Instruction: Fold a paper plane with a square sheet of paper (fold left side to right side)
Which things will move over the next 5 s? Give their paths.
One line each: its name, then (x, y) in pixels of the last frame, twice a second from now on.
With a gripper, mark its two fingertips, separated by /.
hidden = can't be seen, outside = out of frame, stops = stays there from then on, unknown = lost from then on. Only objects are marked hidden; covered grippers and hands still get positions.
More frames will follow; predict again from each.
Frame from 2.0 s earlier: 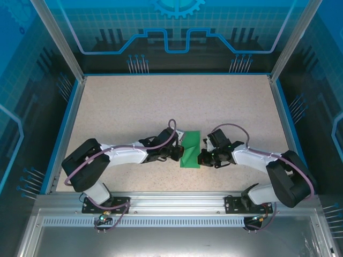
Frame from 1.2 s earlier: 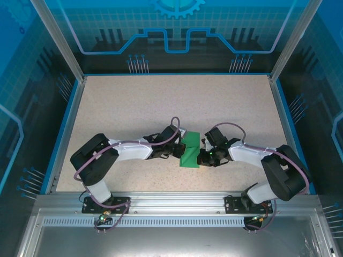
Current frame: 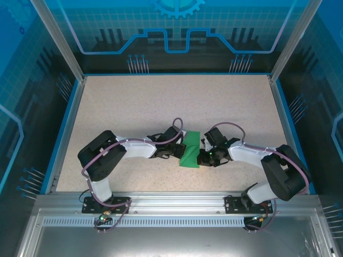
robot's left gripper: (182, 150)/(182, 150) (182, 150)/(182, 150) (183, 149)/(183, 149) (183, 149)/(183, 149) (184, 149)/(184, 149) (183, 149)/(184, 149) (182, 144)/(187, 146) (190, 158)/(193, 159) (188, 160)/(191, 161) (186, 161)/(189, 162) (181, 164)/(182, 165)
robot's right gripper: (198, 163)/(199, 163) (198, 160)/(199, 160) (191, 149)/(191, 150) (188, 148)/(189, 149) (191, 152)/(191, 152) (193, 153)/(193, 153) stops

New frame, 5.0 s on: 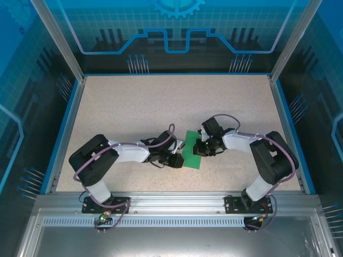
robot's left gripper: (181, 164)/(182, 165) (182, 162)/(184, 162) (181, 163)/(183, 163) (181, 163)/(182, 163) (182, 163)/(183, 163) (183, 162)/(184, 162) (184, 161)/(185, 161) (184, 161)/(185, 161) (184, 161)/(185, 161) (185, 161)/(186, 161) (191, 159)/(191, 160)
robot's right gripper: (194, 154)/(195, 154) (194, 153)/(195, 154) (193, 151)/(193, 151) (186, 157)/(186, 157) (189, 159)/(189, 159) (195, 156)/(195, 156) (203, 153)/(203, 153) (208, 150)/(208, 150) (203, 148)/(203, 148) (199, 155)/(199, 155) (199, 155)/(199, 155)

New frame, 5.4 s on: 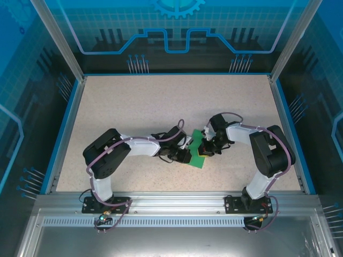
green paper sheet: (197, 149) (197, 149) (197, 149) (197, 149) (197, 149) (197, 143) (198, 128) (199, 113) (193, 115) (185, 120) (171, 133)
robot's left gripper: (188, 160)/(189, 161) (180, 162)/(181, 162) (176, 154)/(183, 155) (186, 146)/(192, 148) (189, 146)/(189, 146) (188, 146)/(188, 146) (177, 141)/(184, 142) (167, 121)/(175, 123) (182, 123)/(184, 126) (181, 128)/(181, 128) (166, 144)/(166, 144)
robot's right gripper: (199, 155)/(199, 155) (199, 155)/(199, 155) (204, 142)/(213, 143) (205, 149)/(215, 151) (202, 150)/(212, 154) (197, 149)/(204, 153) (195, 146)/(196, 146) (201, 119)/(201, 119) (189, 123)/(189, 123) (195, 126)/(197, 123) (217, 132)/(234, 131)

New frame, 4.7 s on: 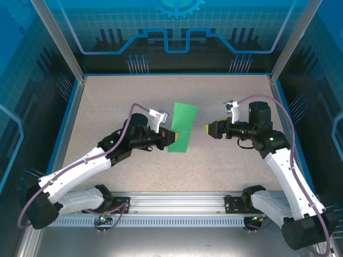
green paper sheet: (182, 127) (163, 137) (169, 146) (176, 150) (180, 149) (182, 149) stops
robot's left gripper: (178, 135)/(178, 135) (158, 144)/(158, 144) (166, 152)/(166, 152) (178, 155)/(181, 157) (183, 150)/(193, 151) (162, 149)/(171, 146) (166, 151)/(174, 148) (166, 153)/(175, 150) (170, 157)/(176, 155) (172, 156)/(176, 155) (174, 155)/(175, 155)
robot's right gripper: (206, 127)/(213, 124) (221, 134)/(239, 134) (224, 134)/(241, 135) (222, 139)/(239, 140) (217, 141)/(232, 143) (194, 146)/(201, 146) (181, 134)/(187, 135) (182, 138)/(188, 138) (182, 138)/(188, 138) (181, 138)/(187, 138) (181, 136)/(189, 136)

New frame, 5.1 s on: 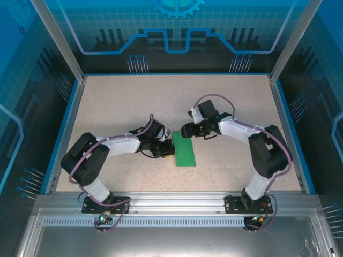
robot's left gripper: (175, 154)/(175, 154) (175, 155)/(175, 155) (175, 154)/(175, 154) (175, 154)/(175, 154) (174, 155)/(174, 155) (174, 143)/(176, 143) (183, 145)/(184, 145) (184, 148)/(185, 148) stops
robot's right gripper: (182, 134)/(191, 133) (185, 146)/(194, 142) (182, 174)/(190, 159) (177, 168)/(182, 157) (179, 162)/(179, 161) (181, 162)/(181, 162) (182, 164)/(182, 164) (187, 155)/(187, 155) (189, 154)/(189, 154) stops

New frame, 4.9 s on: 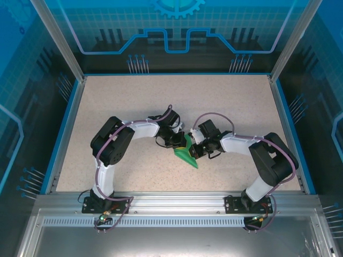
robot's left gripper: (185, 148)/(185, 148) (185, 148)/(185, 148) (185, 148)/(185, 148) (185, 148)/(185, 148) (184, 148)/(187, 147) (179, 142)/(181, 141) (183, 153)/(184, 153) (181, 157)/(182, 157) stops
robot's right gripper: (190, 153)/(190, 153) (191, 153)/(191, 153) (190, 152)/(191, 152) (191, 153)/(191, 153) (191, 154)/(191, 154) (191, 154)/(191, 154) (191, 154)/(191, 154) (191, 154)/(191, 154) (191, 149)/(195, 148) (188, 161)/(191, 160) (189, 165)/(192, 165)

